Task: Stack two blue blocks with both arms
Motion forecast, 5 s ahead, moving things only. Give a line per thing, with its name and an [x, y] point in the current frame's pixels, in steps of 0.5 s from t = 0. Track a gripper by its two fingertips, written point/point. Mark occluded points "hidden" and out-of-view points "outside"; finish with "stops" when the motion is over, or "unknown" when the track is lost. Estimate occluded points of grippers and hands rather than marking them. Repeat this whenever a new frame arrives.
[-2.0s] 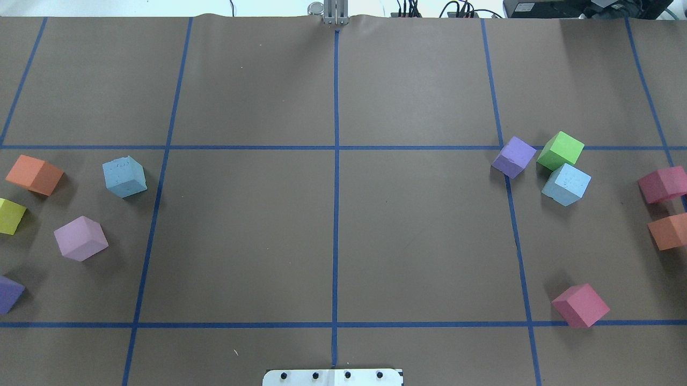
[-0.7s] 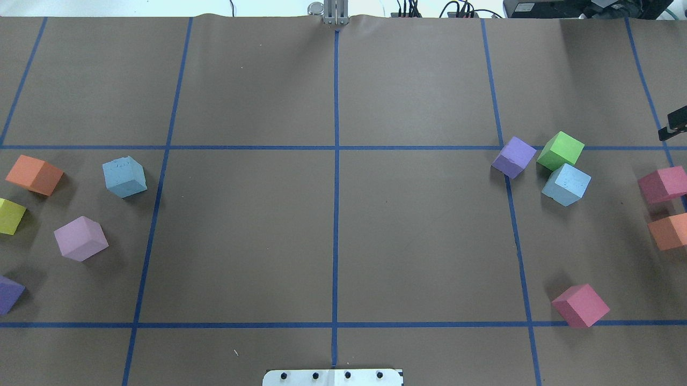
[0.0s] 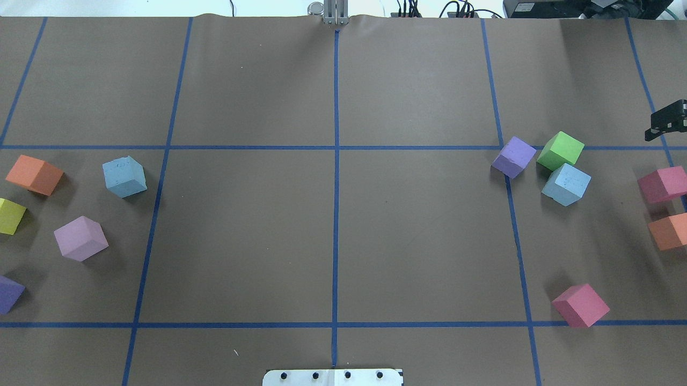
robot's right gripper: [648, 137]/outside [611, 148]/[654, 155] [586, 157]/[629, 165] [569, 158]/[611, 166] [566, 160]/[608, 169] [559, 162]/[601, 171] [566, 165]/[608, 175] [554, 167]/[594, 177] [550, 170]/[590, 181] [555, 173]/[595, 183] [557, 178]/[597, 189]

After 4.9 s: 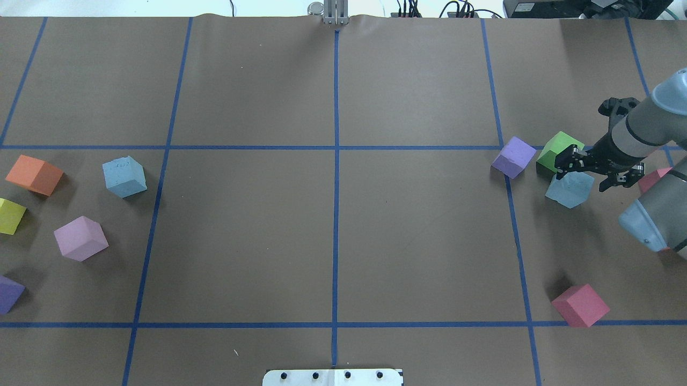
light blue block: [570, 188] [570, 188] [569, 187] [565, 185] [562, 182] [539, 189] [499, 189] [453, 179] [415, 177] [381, 178] [354, 177]
robot's right gripper: [558, 177]/[598, 188] [553, 180]/[589, 190] [553, 184]/[585, 193] [550, 183]/[576, 190] [545, 178]/[569, 184] [530, 184]/[555, 189] [483, 192]/[508, 195] [437, 180]/[464, 179] [397, 179]/[424, 173] [364, 180]/[390, 173] [339, 179]/[365, 172]

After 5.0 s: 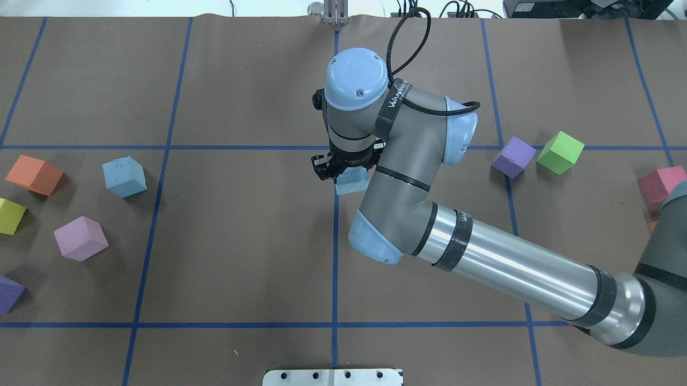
light blue block: [352, 177] [346, 183] [337, 198] [335, 205] [333, 213] stops
robot's left gripper: outside outside outside outside outside outside outside outside outside/[32, 110] [75, 147]/[118, 139] [98, 156]/[137, 148]
robot's right gripper: [338, 179]/[364, 172] [334, 185]/[360, 180] [324, 199]/[350, 196] [320, 213]/[346, 210] [319, 219]/[345, 216] [316, 219]/[348, 216] [309, 214]/[350, 209] [323, 182]/[367, 177] [401, 145]/[446, 138] [477, 118]/[523, 106] [485, 117]/[531, 104]

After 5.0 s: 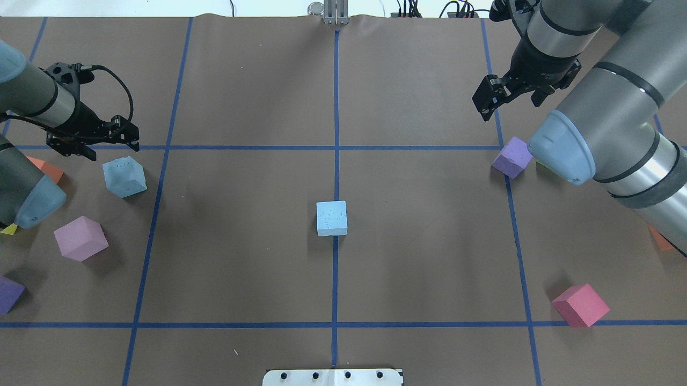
light blue block: [124, 176] [124, 176] [124, 176] [124, 176] [125, 176] [125, 177] [163, 167] [226, 153] [281, 158] [316, 173] [325, 185]
robot's left gripper: [98, 157]/[138, 148] [99, 161]/[138, 152] [104, 170]/[143, 160] [103, 174]/[142, 165] [107, 184]/[145, 176] [117, 185]/[140, 180] [137, 170]/[159, 166] [215, 149]/[238, 147] [277, 163]/[302, 163] [307, 174]/[332, 173] [314, 190]/[339, 190]
robot's right gripper: [485, 117]/[532, 104] [484, 117]/[531, 104] [483, 117]/[529, 103] [481, 118]/[527, 104] [480, 118]/[526, 103] [480, 117]/[525, 103] [485, 111]/[532, 97] [501, 102]/[549, 90] [507, 103]/[554, 91] stops

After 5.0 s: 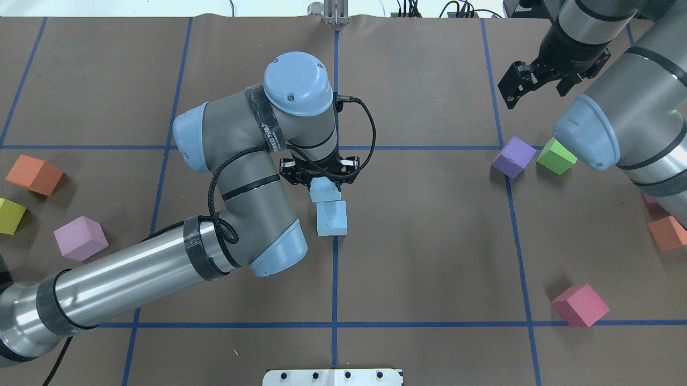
light blue block: [325, 186] [326, 193] [325, 196] [325, 203] [326, 212] stops
robot's left gripper: [314, 191]/[339, 191] [315, 195]/[339, 195] [314, 196]/[339, 196] [313, 206]/[338, 207] [315, 215]/[339, 215] [316, 216]/[340, 216] [316, 215]/[341, 216] [311, 213]/[349, 214] [308, 212]/[352, 212] [287, 191]/[333, 191] [214, 130]/[260, 138]
robot's right gripper: [510, 105]/[557, 93] [510, 105]/[557, 93] [511, 107]/[558, 95] [511, 107]/[559, 95] [512, 108]/[559, 96] [512, 108]/[559, 96] [512, 108]/[559, 96] [512, 108]/[559, 96] [512, 108]/[559, 96] [521, 106]/[569, 95] [590, 90]/[638, 76]

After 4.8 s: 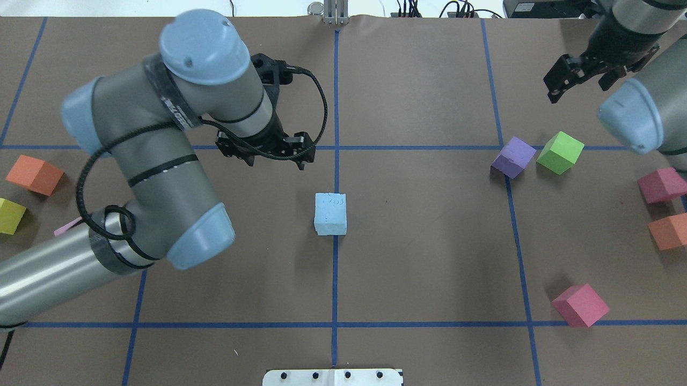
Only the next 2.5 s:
robot's left gripper: [255, 162]/[301, 166] [156, 90]/[202, 100] [29, 44]/[76, 59] outside outside outside
robot's right gripper: [554, 98]/[601, 86] [630, 83]/[681, 72] outside outside outside outside

